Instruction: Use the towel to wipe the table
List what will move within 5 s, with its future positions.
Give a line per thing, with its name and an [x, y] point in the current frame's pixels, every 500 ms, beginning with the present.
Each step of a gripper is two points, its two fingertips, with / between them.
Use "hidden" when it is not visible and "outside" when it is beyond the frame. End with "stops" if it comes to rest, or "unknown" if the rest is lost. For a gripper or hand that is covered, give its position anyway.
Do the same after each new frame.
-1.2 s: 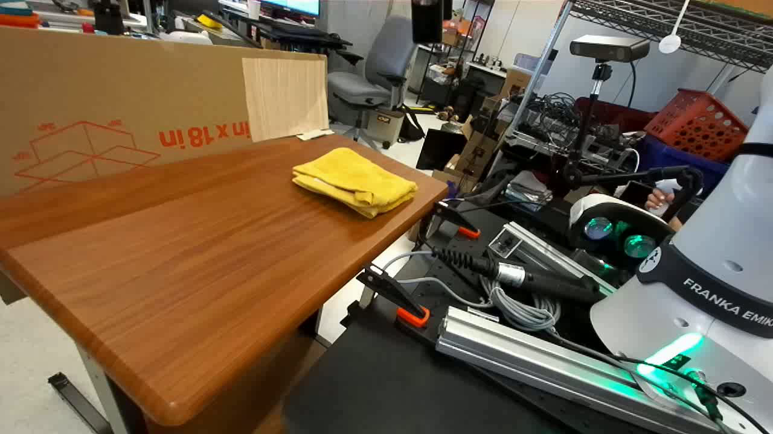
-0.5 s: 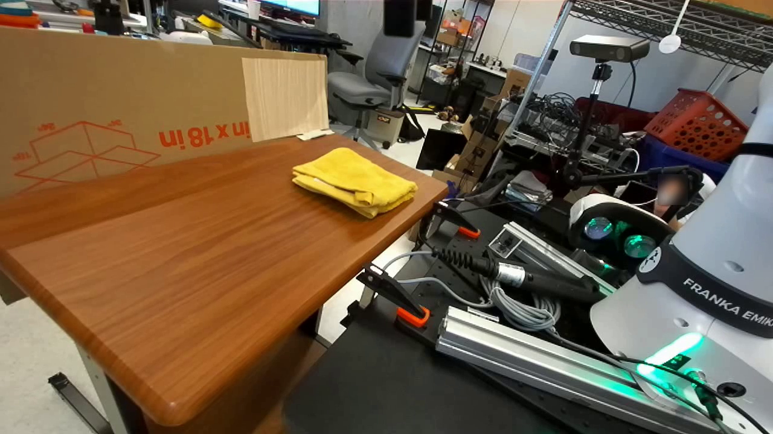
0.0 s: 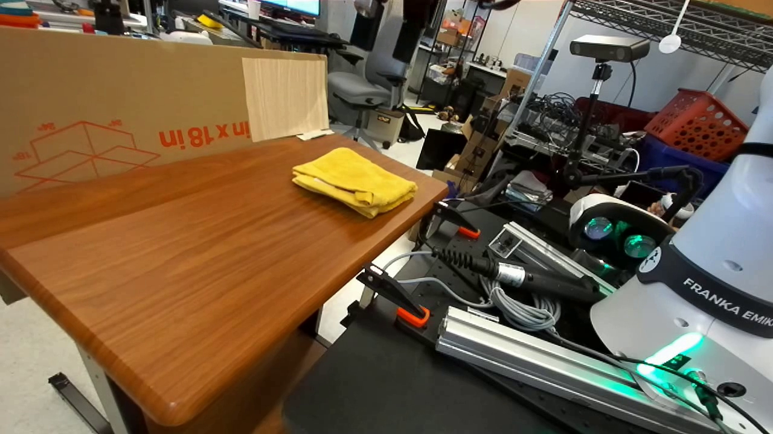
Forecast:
yellow folded towel: [354, 182] [354, 182] [354, 182] [354, 182] [360, 181] [374, 178] [336, 177] [291, 184] [254, 207] [220, 233] [210, 262]
gripper: [400, 61]/[363, 51] [417, 100]/[379, 84] [396, 128]/[352, 118] [390, 138]/[346, 130] [383, 179]/[336, 180] [401, 191]/[356, 192] [366, 198]/[319, 193] [324, 214]/[270, 211] [294, 237]/[233, 251] [290, 258]/[234, 291] [288, 277]/[234, 323]

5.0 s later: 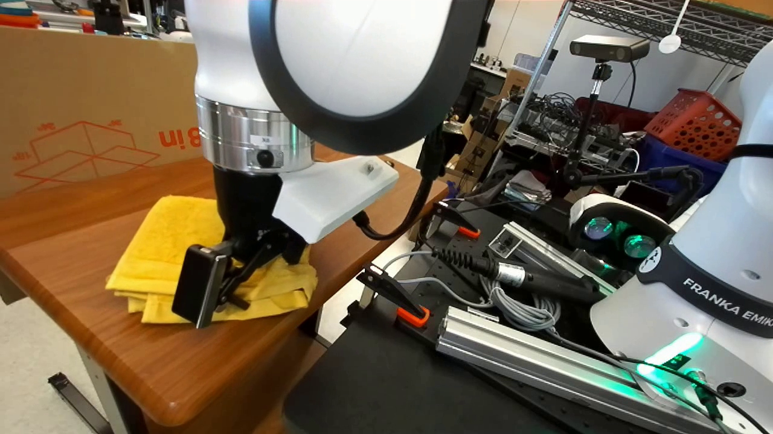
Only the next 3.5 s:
yellow folded towel: [210, 262] [201, 224] [191, 187] [284, 168] [365, 170] [380, 171] [396, 173] [406, 174]
gripper: [288, 277]/[234, 323] [235, 244]/[157, 271] [242, 212]/[171, 217] [314, 198]/[262, 195] [384, 200]/[340, 196] [416, 203]/[374, 199] [422, 202]/[380, 198] [435, 182]/[394, 177]

